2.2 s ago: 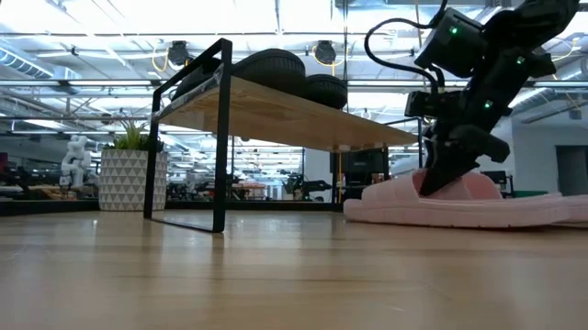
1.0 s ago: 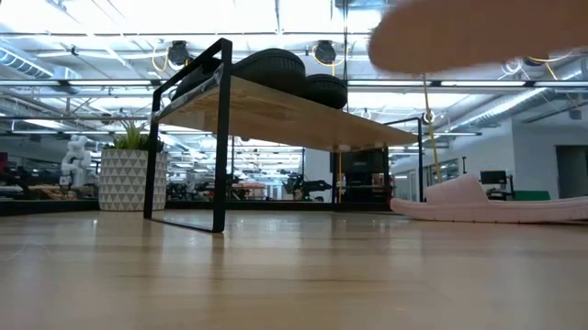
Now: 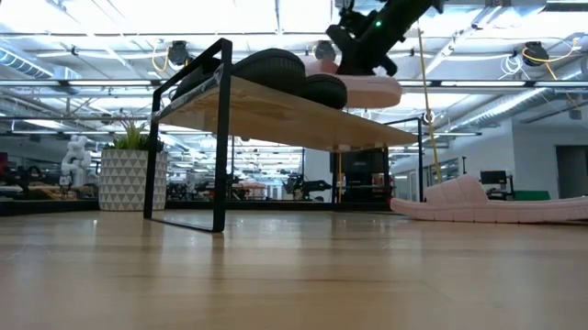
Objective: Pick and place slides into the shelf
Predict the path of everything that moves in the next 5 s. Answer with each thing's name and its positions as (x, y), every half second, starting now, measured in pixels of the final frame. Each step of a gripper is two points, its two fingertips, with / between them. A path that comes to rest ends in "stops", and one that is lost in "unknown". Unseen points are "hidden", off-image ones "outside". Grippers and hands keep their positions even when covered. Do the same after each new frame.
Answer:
pink slide sandal: (338, 88) (339, 94) (339, 101) (340, 107) (332, 106) (328, 105) stops
robot's right gripper: (334, 85)/(334, 85) (330, 105)/(331, 105) (328, 104)/(328, 104) (333, 109)/(333, 109) (328, 108)/(328, 108) (321, 119)/(321, 119) (319, 104)/(319, 104) (321, 109)/(321, 109) stops

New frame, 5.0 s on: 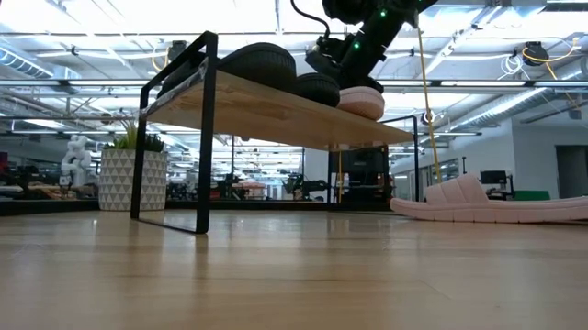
robot's right gripper: (322, 113)/(322, 113) (323, 111)/(323, 111) (318, 108)/(318, 108) (317, 109)/(317, 109) (319, 111)/(319, 111) (316, 108)/(316, 108) (317, 110)/(318, 111) (315, 110)/(318, 111) (312, 109)/(319, 113) (317, 102)/(323, 105) (342, 98)/(347, 101)

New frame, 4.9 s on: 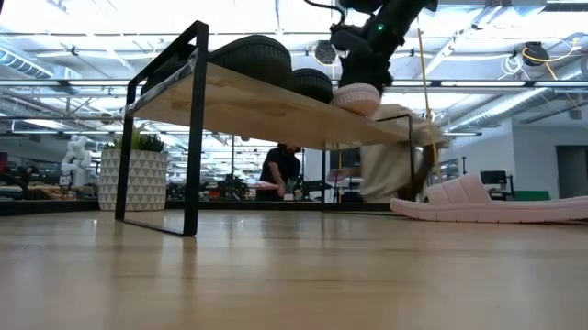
robot's right gripper: (336, 104)/(341, 107) (412, 76)/(412, 81) (481, 140)/(474, 141) (481, 160)/(472, 158) (477, 160)/(469, 157) (479, 155)/(475, 156) (467, 158)/(466, 158) (489, 164)/(488, 161) (481, 180)/(479, 176) (478, 168)/(476, 166) (476, 170)/(474, 167)

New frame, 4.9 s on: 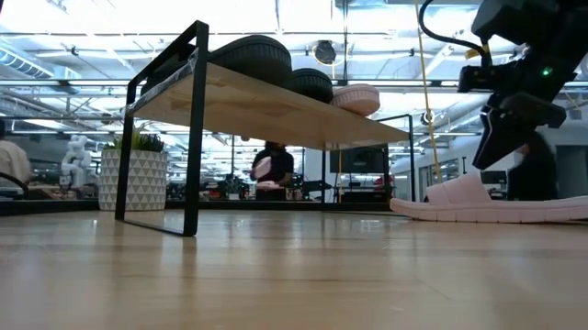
pink slide sandal: (492, 204) (490, 204) (489, 204) (488, 204) (488, 204) (488, 204) (488, 204) (488, 204) (482, 203) (485, 185) (504, 140)
robot's right gripper: (477, 167)/(475, 165) (451, 161)/(449, 156) (458, 164)/(453, 160) (464, 162)/(462, 159) (472, 166)/(468, 164) (474, 173)/(471, 170) (477, 187)/(474, 182) (471, 177)/(468, 173) (455, 178)/(452, 173) (444, 188)/(441, 182) (468, 185)/(468, 185)

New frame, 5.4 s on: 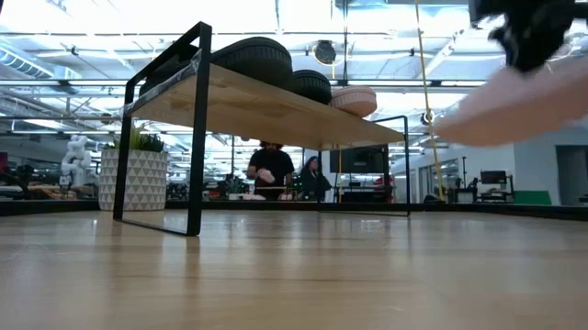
pink slide sandal: (519, 104) (441, 23) (356, 45) (345, 88) (350, 98) (352, 106) (351, 112) stops
robot's right gripper: (509, 98)/(509, 98) (414, 9)/(414, 9) (345, 36)/(345, 36) (332, 78)/(332, 78) (339, 95)/(339, 95) (337, 96)/(337, 96) (339, 106)/(339, 106) (336, 104)/(336, 104) (336, 99)/(336, 99) stops

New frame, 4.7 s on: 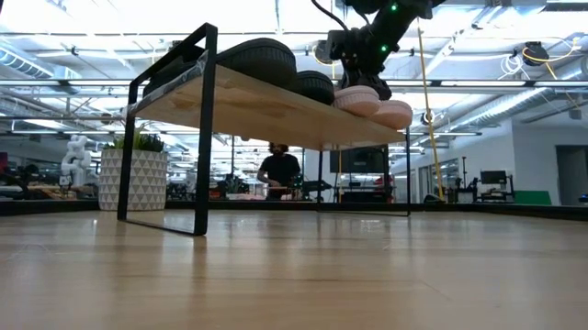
pink slide sandal: (351, 115) (350, 116) (349, 119) (350, 119) (352, 119) (354, 119) (358, 117) (361, 116) stops
robot's right gripper: (339, 98)/(339, 97) (339, 106)/(339, 106) (336, 97)/(336, 97) (340, 102)/(340, 102) (344, 108)/(344, 108) (342, 101)/(342, 101) (347, 104)/(347, 104) (351, 108)/(351, 108) (355, 111)/(355, 111) (357, 114)/(357, 114) (358, 116)/(358, 116)

